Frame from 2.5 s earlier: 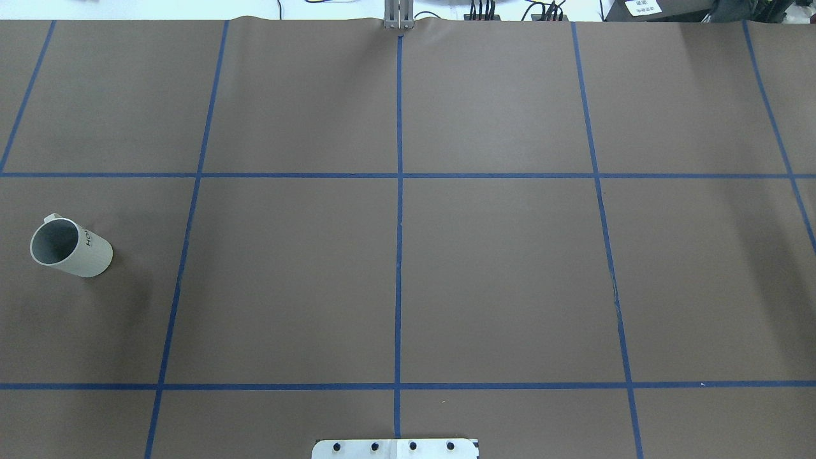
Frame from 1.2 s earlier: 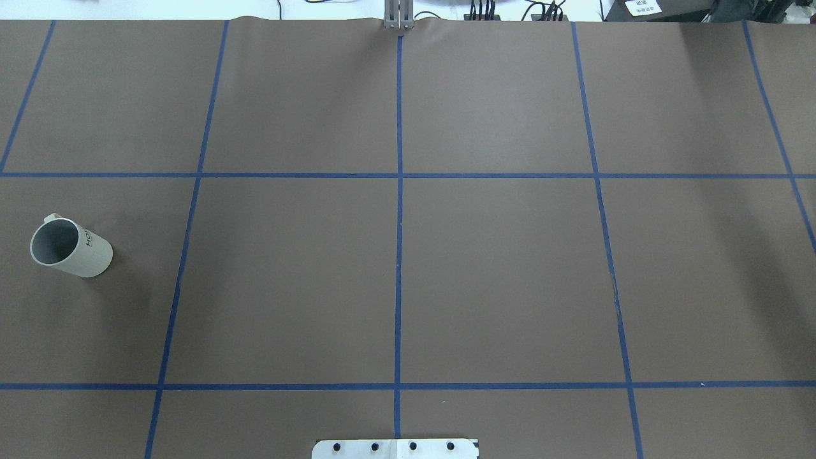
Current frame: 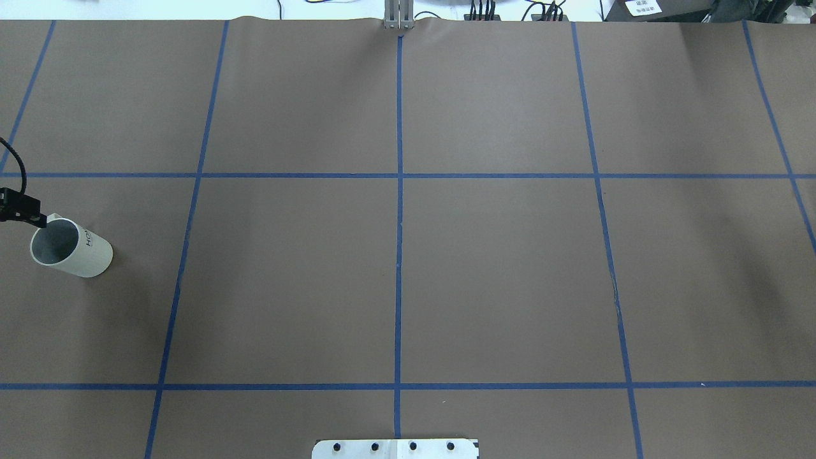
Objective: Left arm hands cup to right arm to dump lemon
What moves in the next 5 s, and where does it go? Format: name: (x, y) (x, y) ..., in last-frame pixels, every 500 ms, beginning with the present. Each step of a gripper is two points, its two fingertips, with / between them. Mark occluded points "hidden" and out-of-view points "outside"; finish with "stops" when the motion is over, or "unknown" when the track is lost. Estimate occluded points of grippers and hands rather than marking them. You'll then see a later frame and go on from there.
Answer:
white mug: (71, 247) (71, 247) (72, 247) (78, 244) (107, 206) (170, 145) (236, 100) (275, 80) (297, 75) (315, 73) (320, 75)
robot's left gripper: outside/(44, 224) (10, 245)/(61, 239) (27, 247)/(63, 243) (49, 244)/(53, 244) (63, 221)/(65, 220) (137, 149)/(139, 148) (216, 99)/(218, 98) (249, 83)/(251, 82) (270, 83)/(271, 82) (284, 79)/(286, 78) (289, 83)/(290, 82)
robot's right gripper: outside (792, 94)/outside (784, 92)/outside (777, 85)/outside (743, 75)/(785, 66) (651, 73)/(690, 57) (548, 77)/(587, 50) (418, 105)/(460, 69) (342, 151)/(387, 112) (321, 158)/(368, 118) (321, 158)/(369, 120)

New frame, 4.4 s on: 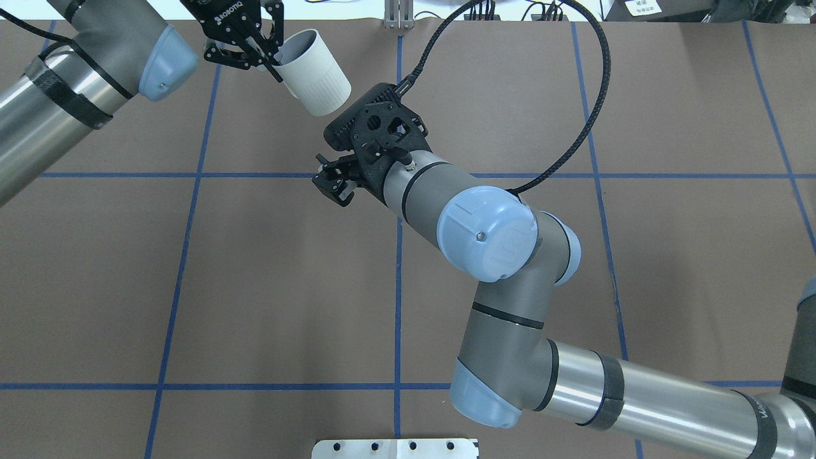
white mug: (314, 73) (319, 74) (323, 80) (326, 96) (323, 117) (328, 124) (332, 126) stops
robot's left gripper: (283, 79)/(285, 78) (289, 81)/(290, 80) (291, 87)/(292, 86) (296, 102)/(298, 101) (291, 125)/(293, 124) (301, 137)/(303, 135) (308, 134)/(310, 133) stops

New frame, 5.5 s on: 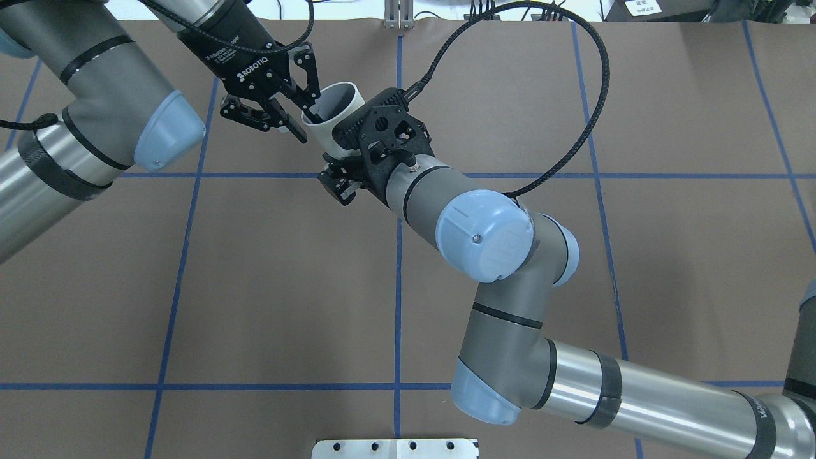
white mug: (338, 122) (353, 116) (425, 96) (535, 98) (662, 116) (794, 139) (812, 177) hidden hidden hidden hidden
robot's left gripper: (309, 137)/(320, 129) (279, 139)/(331, 105) (248, 102)/(299, 65) (225, 78)/(273, 41) (200, 65)/(249, 39) (183, 63)/(233, 45) stops
robot's right gripper: (328, 156)/(371, 125) (333, 155)/(376, 124) (415, 128)/(461, 104) (510, 124)/(557, 107) (624, 143)/(670, 131) (768, 161)/(805, 151) outside outside outside outside outside

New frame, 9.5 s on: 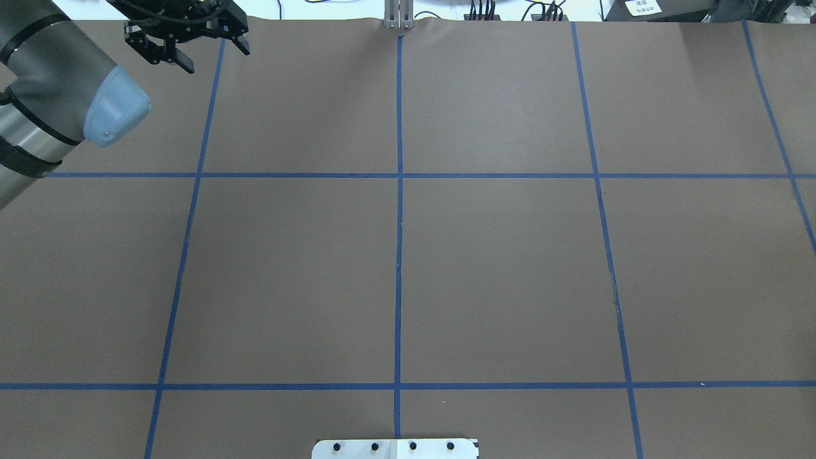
white mug: hidden hidden hidden (664, 22) (506, 37) (406, 44) (368, 86) (361, 103) (355, 115) stops
robot's left gripper: (195, 69)/(245, 52) (192, 68)/(243, 52) (178, 75)/(228, 61) (176, 78)/(226, 64) (187, 79)/(237, 60) (238, 90)/(284, 57) (264, 111)/(309, 73) (261, 109)/(306, 72) (270, 116)/(314, 81) (288, 130)/(329, 99) (303, 136)/(339, 111)
robot's right gripper: outside outside (806, 41)/outside (642, 47)/(681, 31) (483, 65)/(525, 45) (391, 78)/(436, 57) (359, 114)/(402, 93) (354, 127)/(399, 106) (348, 135)/(392, 114) stops

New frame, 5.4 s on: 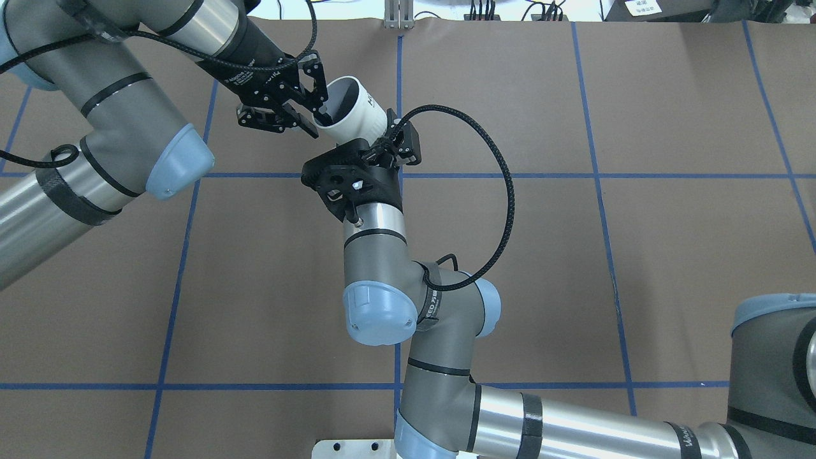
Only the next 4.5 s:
white mug: (352, 113) (350, 114) (349, 111) (311, 61) (251, 18) (173, 53) (96, 119) (53, 182) (56, 210) (60, 239)
robot's left gripper: (316, 133)/(331, 123) (325, 138)/(329, 134) (321, 129)/(324, 127) (279, 73)/(281, 71) (215, 20)/(218, 18) (142, 42)/(145, 42) (61, 124)/(64, 124) (9, 190)/(12, 190) (22, 231)/(25, 231) (29, 245)/(45, 243)
robot's right gripper: (344, 134)/(389, 113) (343, 134)/(389, 113) (341, 137)/(391, 113) (340, 137)/(390, 113) (332, 121)/(384, 93) (417, 87)/(466, 64) (552, 53)/(602, 42) (668, 73)/(724, 59) (695, 114)/(751, 100) (697, 117)/(752, 103)

